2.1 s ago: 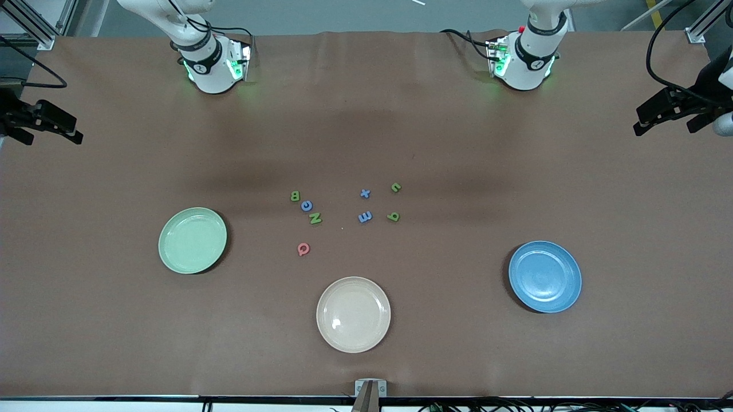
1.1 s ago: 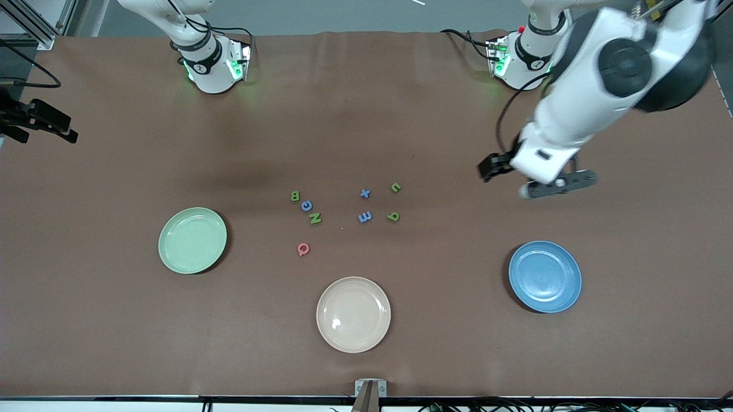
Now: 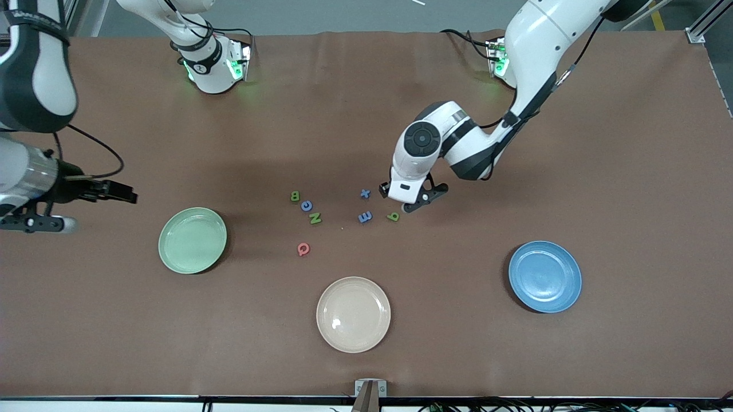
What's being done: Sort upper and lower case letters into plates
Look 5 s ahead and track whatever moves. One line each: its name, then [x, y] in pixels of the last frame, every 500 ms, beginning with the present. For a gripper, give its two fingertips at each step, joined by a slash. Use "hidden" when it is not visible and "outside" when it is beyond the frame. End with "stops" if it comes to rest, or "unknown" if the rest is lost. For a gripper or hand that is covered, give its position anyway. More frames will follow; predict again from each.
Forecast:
robot's left gripper: [390, 193]/[411, 182] [387, 196]/[403, 183] [389, 193]/[404, 180] [393, 191]/[399, 186] [434, 230]/[440, 224] [519, 259]/[525, 253] [541, 262]/[549, 254] [502, 260]/[525, 241] [428, 231]/[449, 212] [394, 217]/[406, 200] [391, 223]/[400, 207]
robot's right gripper: [98, 196]/[134, 198] [204, 206]/[236, 219] [265, 229]/[291, 244] [293, 238]/[313, 251] [298, 240]/[316, 251] [298, 241]/[313, 250] [298, 243]/[309, 250] [285, 248]/[294, 253] [214, 243]/[225, 247] [199, 220]/[209, 223] [200, 217]/[210, 219]

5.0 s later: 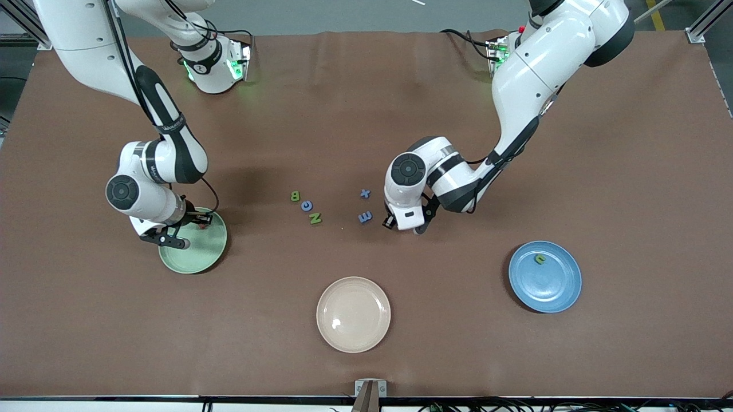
robot's left gripper: [391, 223]/[400, 207] [393, 219]/[397, 212] [429, 250]/[432, 242] [515, 275]/[518, 267] [548, 277]/[553, 266] [490, 266]/[508, 241] [408, 230]/[433, 212] [375, 226]/[402, 211] [355, 216]/[380, 201] [355, 215]/[379, 201] [357, 219]/[378, 207]
robot's right gripper: [200, 217]/[210, 219] [192, 220]/[211, 224] [194, 219]/[223, 228] [259, 204]/[287, 212] [276, 195]/[304, 200] [281, 192]/[308, 195] [285, 195]/[306, 197] [291, 197]/[301, 198] [276, 205]/[284, 205] [200, 236]/[210, 236] [202, 240]/[211, 240]

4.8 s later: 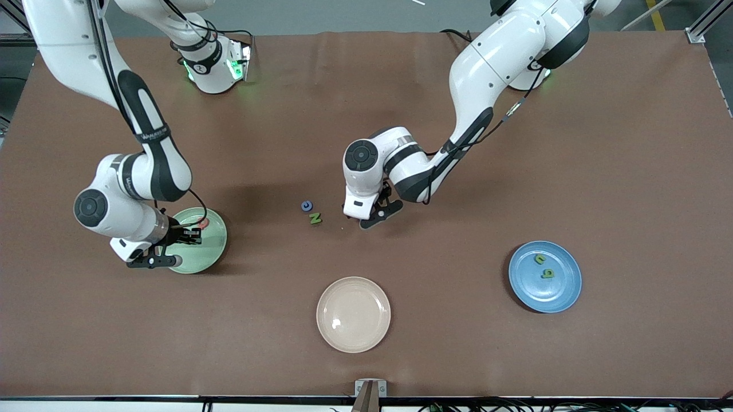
robot's left gripper: [356, 215]/[378, 202] [353, 223]/[374, 211] [357, 221]/[369, 214] [383, 238]/[393, 231] [460, 267]/[470, 258] [515, 277]/[526, 268] [543, 275]/[555, 267] [520, 284]/[542, 269] [440, 258]/[467, 242] [387, 223]/[411, 205] [367, 209]/[382, 187]
robot's right gripper: [193, 239]/[201, 239] [208, 241]/[216, 241] [209, 241]/[218, 240] [195, 238]/[223, 237] [261, 223]/[291, 223] [291, 216]/[321, 212] [293, 223]/[322, 220] [301, 219]/[329, 218] [309, 218]/[326, 217] [303, 220]/[314, 220] [209, 228]/[221, 226]

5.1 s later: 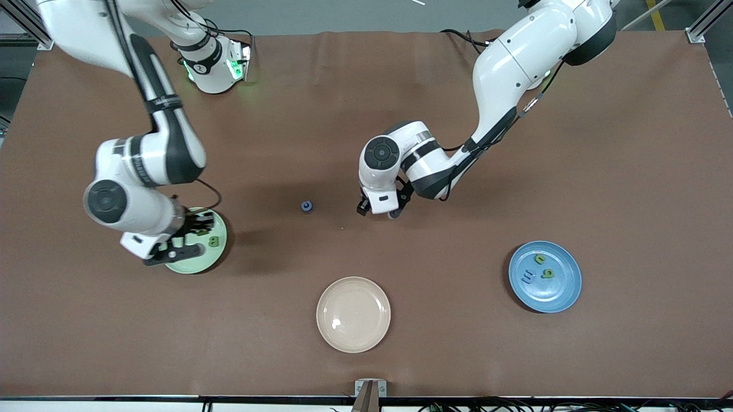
robot's left gripper: [365, 209]/[379, 186] [364, 207]/[370, 185] [363, 201]/[367, 181] [360, 196]/[364, 180] [361, 199]/[365, 182] [362, 195]/[364, 186] [371, 204]/[373, 197] [418, 242]/[421, 234] [500, 274]/[504, 267] [550, 276]/[555, 270] [550, 280]/[562, 267]
robot's right gripper: [198, 229]/[210, 226] [172, 230]/[183, 227] [184, 230]/[194, 227] [184, 230]/[196, 227] [177, 225]/[206, 220] [245, 209]/[275, 210] [294, 199]/[322, 203] [297, 204]/[323, 208] [296, 205]/[321, 209] [306, 207]/[317, 208] [292, 206]/[303, 208]

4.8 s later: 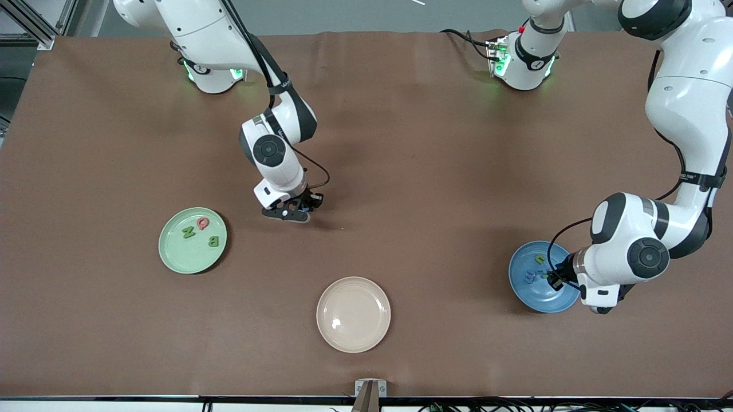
robot's left gripper: [551, 276]/[559, 269] [546, 281]/[572, 262] [593, 259]/[631, 244] [647, 208]/[694, 198] [653, 181]/[705, 174] [638, 171]/[687, 165] [619, 160]/[667, 155] [615, 157]/[663, 152] [614, 157]/[662, 152] [611, 150]/[660, 145] [616, 146]/[666, 141]
robot's right gripper: [302, 206]/[313, 207] [241, 219]/[253, 220] [176, 239]/[188, 238] [187, 248]/[198, 247] [188, 248]/[199, 247] [182, 250]/[204, 248] [155, 239]/[187, 240] [80, 218]/[120, 221] [86, 216]/[127, 217] [69, 198]/[109, 200] [58, 179]/[99, 179]

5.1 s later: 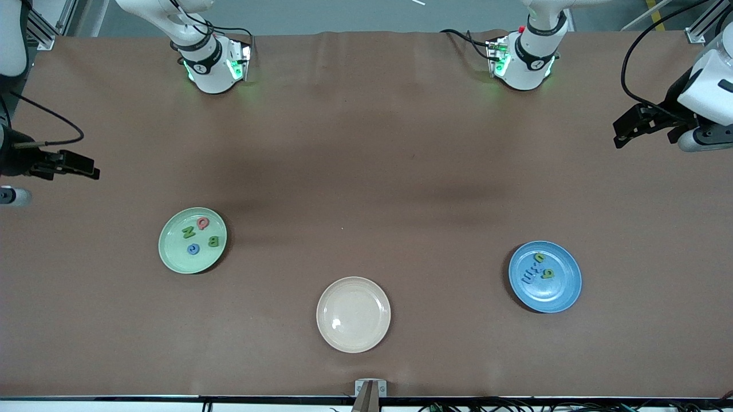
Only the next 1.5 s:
robot's right gripper: [57, 175]/[98, 175] [43, 149]/[86, 149] [40, 133]/[85, 132] [42, 134]/[87, 132]

